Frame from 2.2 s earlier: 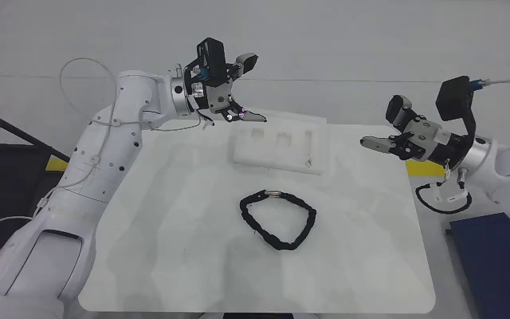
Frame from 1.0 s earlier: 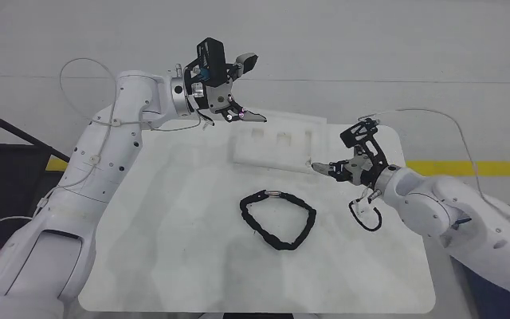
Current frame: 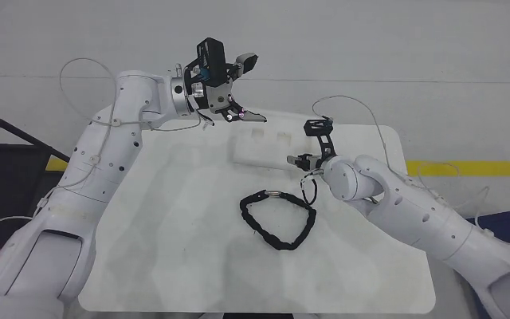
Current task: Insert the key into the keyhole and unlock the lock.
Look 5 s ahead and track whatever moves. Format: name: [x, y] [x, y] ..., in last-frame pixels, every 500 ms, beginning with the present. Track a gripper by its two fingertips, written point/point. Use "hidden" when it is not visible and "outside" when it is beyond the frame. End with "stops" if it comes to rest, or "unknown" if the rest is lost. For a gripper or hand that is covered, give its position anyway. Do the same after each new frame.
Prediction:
silver key with ring: hidden hidden hidden hidden hidden hidden hidden hidden [308, 152] [321, 151] [347, 149]
robot's right gripper: [284, 159]/[325, 156] [284, 158]/[326, 156] [285, 154]/[327, 154] [285, 158]/[324, 159] [296, 159]/[317, 160] [297, 160]/[311, 161] [302, 161]/[309, 162] [306, 159]/[307, 159] [306, 152]/[306, 152] [317, 153]/[317, 154] [353, 146]/[353, 146]

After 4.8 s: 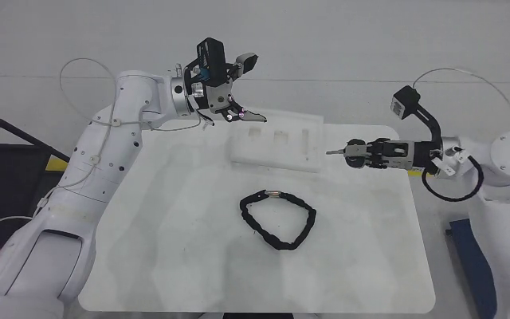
silver key with ring: [342, 152] [355, 144] stops
robot's left gripper: [255, 55]/[265, 121] [255, 55]/[265, 121] [256, 61]/[268, 125] [278, 144]/[283, 200] [265, 166]/[273, 215] [270, 169]/[274, 216] [271, 175]/[274, 213] [271, 177]/[274, 207] [273, 180]/[275, 207] [274, 189]/[274, 200] [280, 185]/[280, 188]
robot's right gripper: [342, 151]/[342, 152] [357, 144]/[357, 144] stops

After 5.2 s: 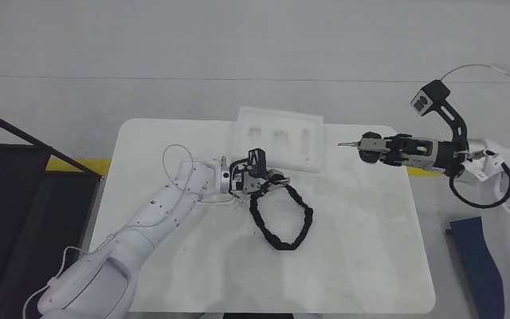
silver key with ring: [355, 144] [355, 144] [355, 144] [357, 141] [366, 134] [371, 136] [372, 140] [372, 143] [374, 147] [375, 151] [376, 150]
black chain lock: [281, 214] [292, 203] [301, 184] [294, 168] [306, 163] [320, 162] [326, 168] [329, 167] [330, 169] [331, 171] [332, 173]
robot's left gripper: [284, 178]/[285, 182] [307, 174]/[307, 179] [318, 171]/[318, 177] [308, 145]/[308, 151] [327, 144]/[326, 150] [343, 140]/[343, 146] [343, 140]/[343, 146] [350, 145]/[351, 150] [353, 149]/[353, 155] [354, 151]/[354, 157] [355, 154]/[355, 160]
robot's right gripper: [357, 144]/[357, 145] [357, 144]/[357, 145] [357, 144]/[357, 145] [361, 140]/[361, 141] [368, 128]/[368, 128] [373, 138]/[373, 139] [373, 138]/[373, 139] [375, 144]/[375, 144] [377, 146]/[378, 147] [376, 150]/[376, 150] [376, 152]/[376, 152]

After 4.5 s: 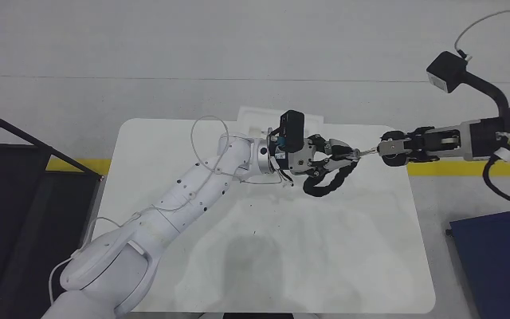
robot's right gripper: [376, 150]/[376, 150] [376, 152]/[376, 152] [375, 151]/[376, 151] [376, 145]/[377, 145] [378, 142]/[379, 142] [377, 142]/[378, 142] [378, 142]/[378, 142] [375, 142]/[376, 142] [374, 142]/[375, 142] stops

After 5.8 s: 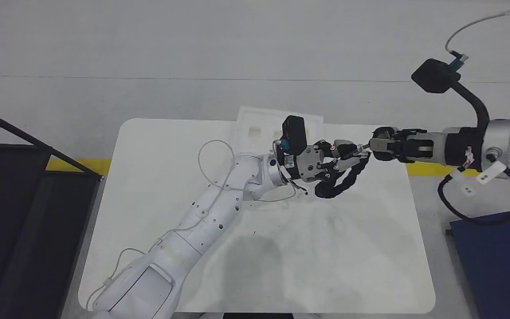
silver key with ring: [370, 146] [369, 150] [367, 153] [366, 151] [365, 140] [363, 128] [362, 126] [364, 129] [367, 132] [365, 134] [363, 135]
black chain lock: [342, 171] [343, 173] [340, 175] [337, 174] [330, 167] [327, 162] [326, 161] [327, 163] [327, 164] stops
robot's left gripper: [360, 148]/[362, 154] [362, 152]/[363, 158] [362, 155]/[363, 160] [360, 155]/[361, 160] [353, 147]/[355, 152] [344, 136]/[345, 141] [341, 135]/[342, 140] [339, 137]/[340, 141] [347, 141]/[348, 145] [351, 145]/[352, 150] [350, 145]/[351, 150]
robot's right gripper: [367, 144]/[367, 144] [366, 148]/[367, 148] [365, 152]/[365, 152] [359, 154]/[371, 151] [359, 147]/[392, 136] [371, 184]/[385, 134] [369, 182]/[392, 117] [363, 189]/[382, 122] [359, 200]/[374, 122] [357, 207]/[366, 128] [363, 202]/[368, 125]

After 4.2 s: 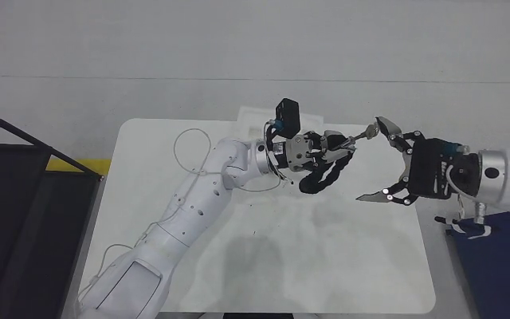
silver key with ring: [367, 133] [364, 135] [363, 136] [363, 137] [363, 139] [362, 145] [362, 152] [362, 157] [361, 162] [345, 173] [312, 191]
black chain lock: [328, 165] [330, 166] [330, 167] [328, 167] [327, 167] [325, 173] [322, 178] [320, 181] [316, 185] [307, 195] [293, 202]
robot's left gripper: [349, 142]/[350, 147] [351, 145]/[352, 150] [351, 145]/[352, 149] [350, 144]/[351, 149] [349, 146]/[349, 151] [350, 154]/[350, 159] [345, 159]/[345, 164] [343, 161]/[343, 165] [344, 163]/[344, 168] [329, 169]/[329, 174] [292, 192]/[292, 196]
robot's right gripper: [358, 205]/[369, 126] [358, 208]/[364, 131] [360, 201]/[365, 125] [357, 205]/[358, 130] [366, 193]/[372, 118] [360, 170]/[363, 125] [361, 157]/[361, 142] [360, 160]/[360, 157] [364, 167]/[364, 166] [375, 189]/[380, 134] [387, 190]/[397, 127]

